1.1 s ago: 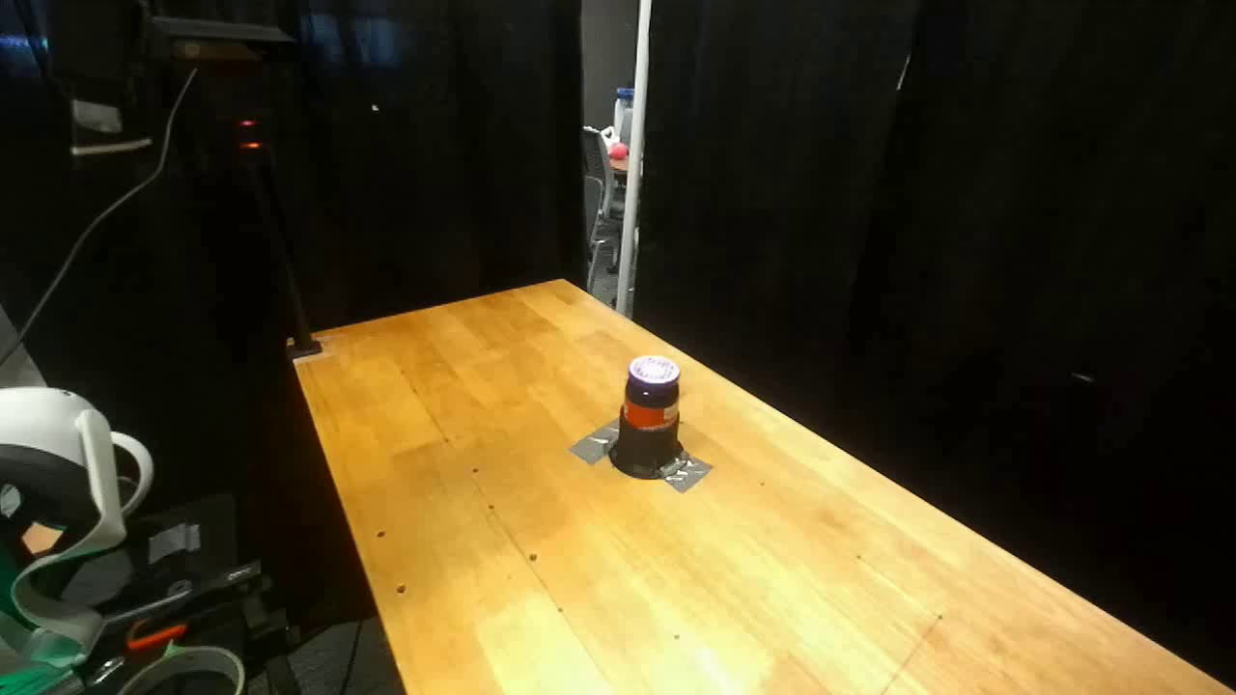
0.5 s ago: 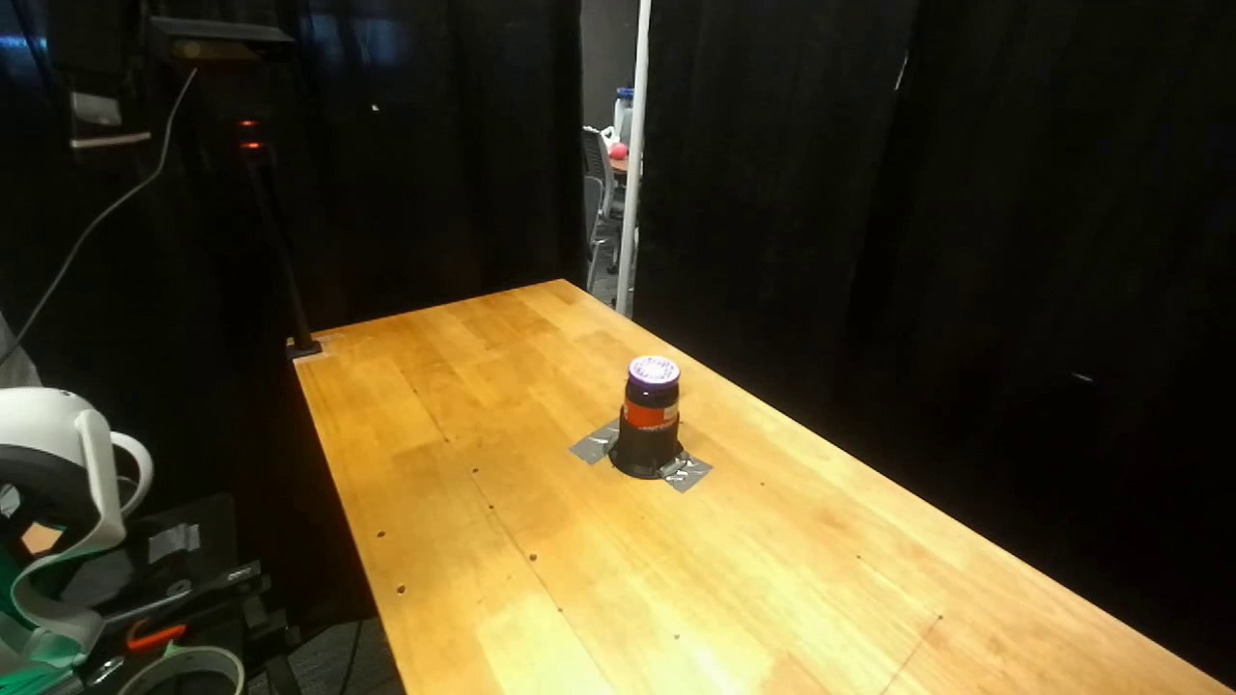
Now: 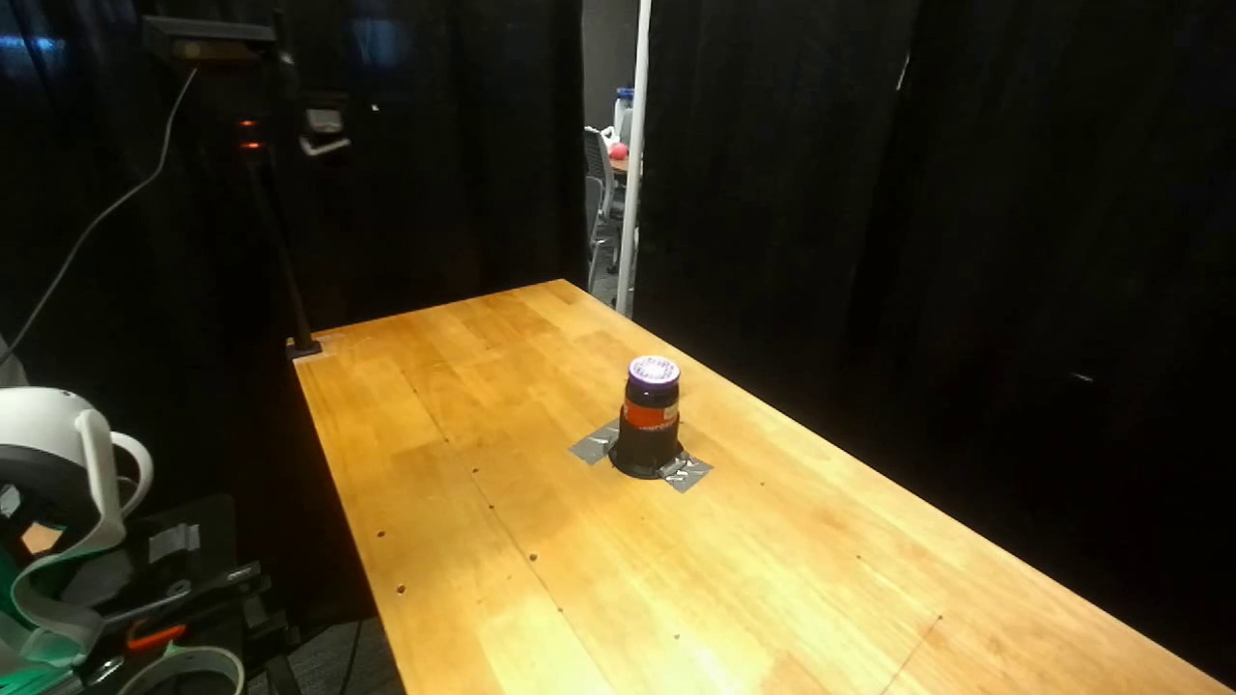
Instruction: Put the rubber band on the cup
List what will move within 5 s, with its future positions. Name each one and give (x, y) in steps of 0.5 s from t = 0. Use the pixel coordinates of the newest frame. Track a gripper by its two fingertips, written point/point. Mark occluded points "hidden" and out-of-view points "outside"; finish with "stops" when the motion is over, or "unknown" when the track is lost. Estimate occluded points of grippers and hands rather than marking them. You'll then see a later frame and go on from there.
thin rubber band: (324, 145) (538, 210) (624, 279) (656, 325) (674, 369) (657, 386) (635, 399) (614, 412) (595, 423) (585, 401) (579, 403)
black robot gripper: (319, 137)/(330, 149) (522, 202)/(555, 217) (605, 267)/(643, 288) (637, 312)/(673, 337) (654, 354)/(693, 384) (637, 368)/(676, 402) (613, 378)/(655, 416) (593, 390)/(631, 429) (584, 409)/(603, 441) (579, 385)/(589, 419) (571, 386)/(586, 425)

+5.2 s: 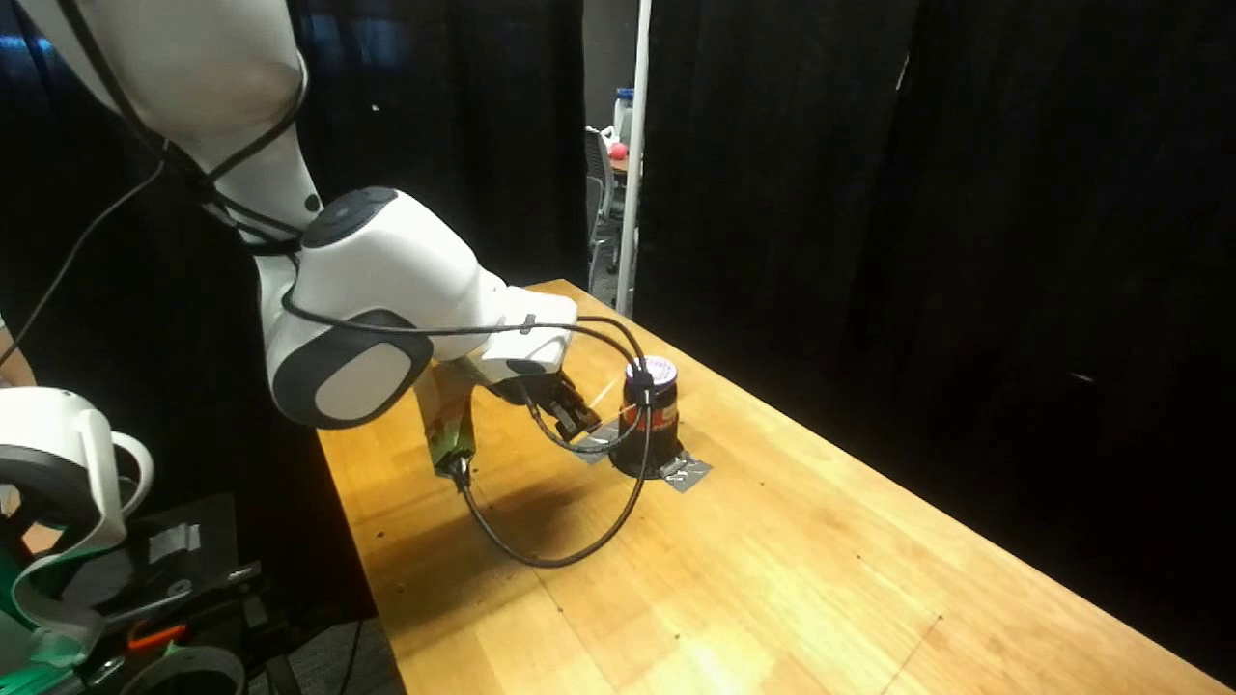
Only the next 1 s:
thin rubber band: (577, 407) (587, 393) (597, 378)
black robot gripper: (568, 390)/(585, 430) (578, 376)/(597, 411) (588, 363)/(609, 392)

